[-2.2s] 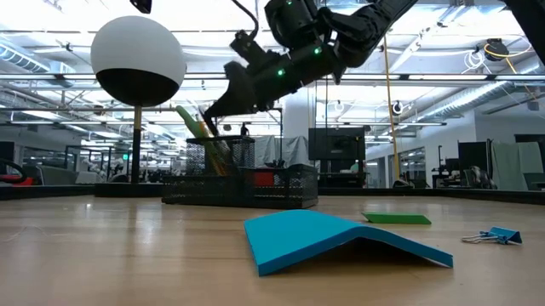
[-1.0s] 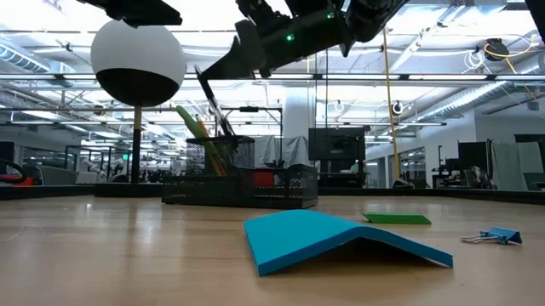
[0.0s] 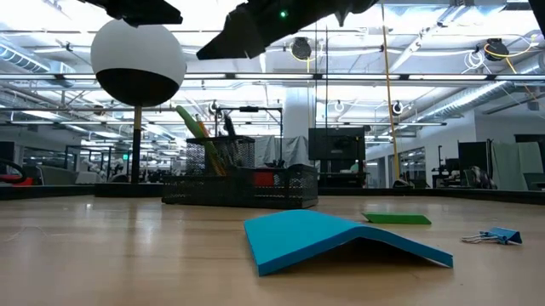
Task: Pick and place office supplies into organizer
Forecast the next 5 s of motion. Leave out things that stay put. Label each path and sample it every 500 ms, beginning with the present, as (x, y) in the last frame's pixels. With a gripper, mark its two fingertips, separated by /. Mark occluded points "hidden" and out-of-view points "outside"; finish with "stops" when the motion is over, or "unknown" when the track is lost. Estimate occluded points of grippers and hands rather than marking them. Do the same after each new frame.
black and clear pen: (236, 153) (233, 151) (232, 150) (232, 150) (232, 149) (227, 140) (222, 129) (217, 117) (220, 101) (229, 89) hidden
robot's right gripper: (200, 56)/(200, 56) (214, 88)/(215, 87) (213, 106)/(221, 105) (213, 123)/(219, 122) (220, 130)/(221, 130) (216, 122)/(216, 122) (212, 116)/(212, 116) (203, 92)/(203, 92) (205, 86)/(205, 86) (210, 58)/(210, 58) (226, 70)/(226, 69)

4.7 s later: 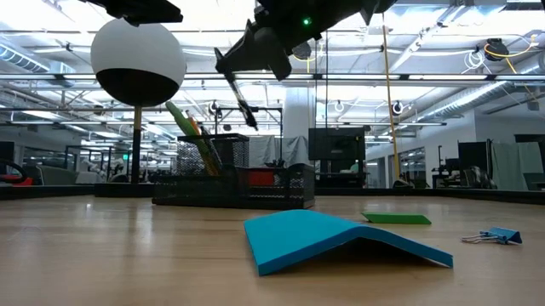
robot's right gripper: (219, 67)/(219, 66) (229, 82)/(229, 81) (235, 101)/(234, 99) (229, 125)/(227, 124) (227, 128)/(226, 126) (230, 130)/(229, 128) (231, 130)/(228, 128) (233, 131)/(227, 126) (235, 133)/(223, 122) (228, 109)/(221, 95) (247, 73)/(250, 65)

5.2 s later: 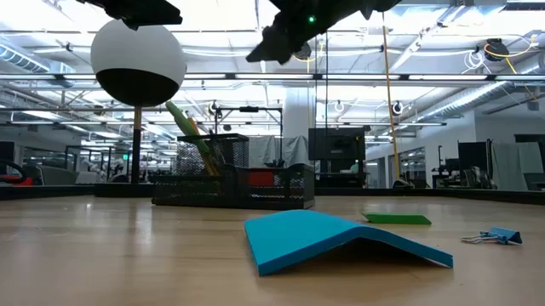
black mesh desk organizer: (232, 178) (232, 178) (232, 178) (232, 178) (232, 178) (232, 178) (225, 177) (222, 177) stops
robot's left gripper: (179, 28)/(177, 24) (180, 24)/(179, 19) (182, 29)/(181, 26) (181, 37)/(181, 34) stops
robot's right gripper: (248, 59)/(252, 55) (249, 58)/(254, 59) (240, 85)/(244, 86) (237, 123)/(241, 125) (232, 156)/(235, 156) (227, 159)/(231, 155) (217, 175)/(220, 171) (226, 177)/(229, 175) (225, 178)/(226, 177) (226, 187)/(228, 186) (246, 198)/(247, 196)

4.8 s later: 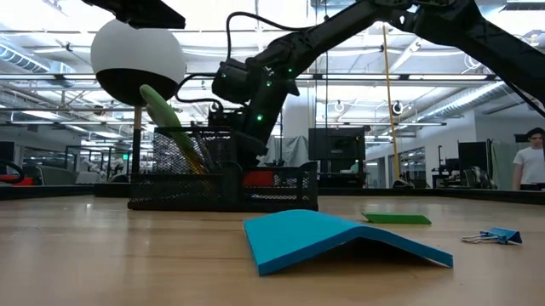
black and clear pen: hidden hidden hidden hidden hidden hidden (209, 122) (203, 97) (232, 36) (222, 22) (212, 40)
robot's left gripper: (182, 33)/(182, 31) (183, 31)/(183, 29) (183, 31)/(183, 29) (183, 31)/(183, 29) (183, 31)/(183, 28) (183, 31)/(183, 28) (177, 30)/(178, 29) (162, 27)/(163, 25) stops
robot's right gripper: (234, 191)/(236, 189) (252, 204)/(253, 202) (258, 205)/(257, 204) (258, 204)/(258, 204) (256, 184)/(256, 184) (249, 167)/(249, 167) (230, 130)/(230, 130) (216, 109)/(216, 109) (233, 55)/(233, 56) (224, 46)/(224, 47) (211, 68)/(211, 69)

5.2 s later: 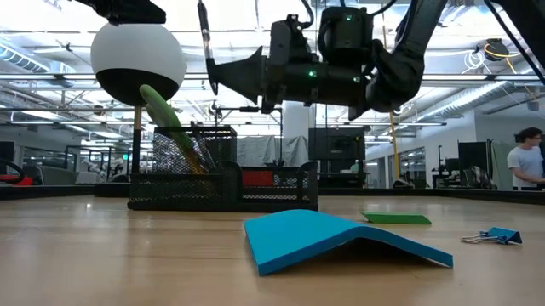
black and clear pen: (208, 47) (200, 71) (206, 159) stops
robot's left gripper: (162, 28)/(163, 25) (163, 26)/(163, 23) (163, 26)/(163, 23) (163, 27)/(163, 24) (162, 29)/(161, 26) (163, 12)/(161, 9) outside outside outside outside outside
robot's right gripper: (210, 75)/(210, 75) (204, 98)/(204, 99) (203, 107)/(206, 114) (203, 92)/(208, 103) (214, 71)/(217, 80) (227, 33)/(229, 44) outside/(224, 4) outside outside/(279, 9) outside/(276, 18) (300, 19)/(288, 41)

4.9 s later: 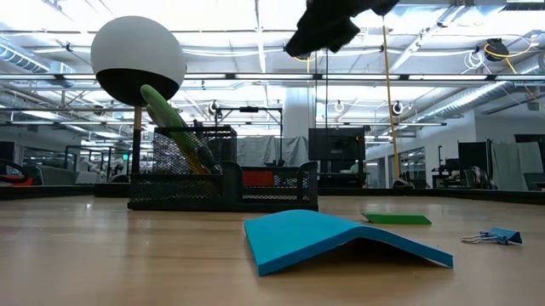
blue sticky note pad: (332, 238) (332, 238) (332, 238) (332, 238) (332, 238) (323, 242) (314, 245) (306, 251) (299, 257) (274, 233) (245, 197)
robot's right gripper: (301, 22)/(291, 44) (333, 82)/(315, 100) (340, 70)/(314, 94) (359, 8)/(302, 75) (383, 28)/(303, 100) (408, 158)/(320, 174) (410, 279)/(318, 248) (392, 274)/(328, 256) (331, 245)/(325, 244) (323, 227)/(323, 227) (274, 148)/(274, 148)

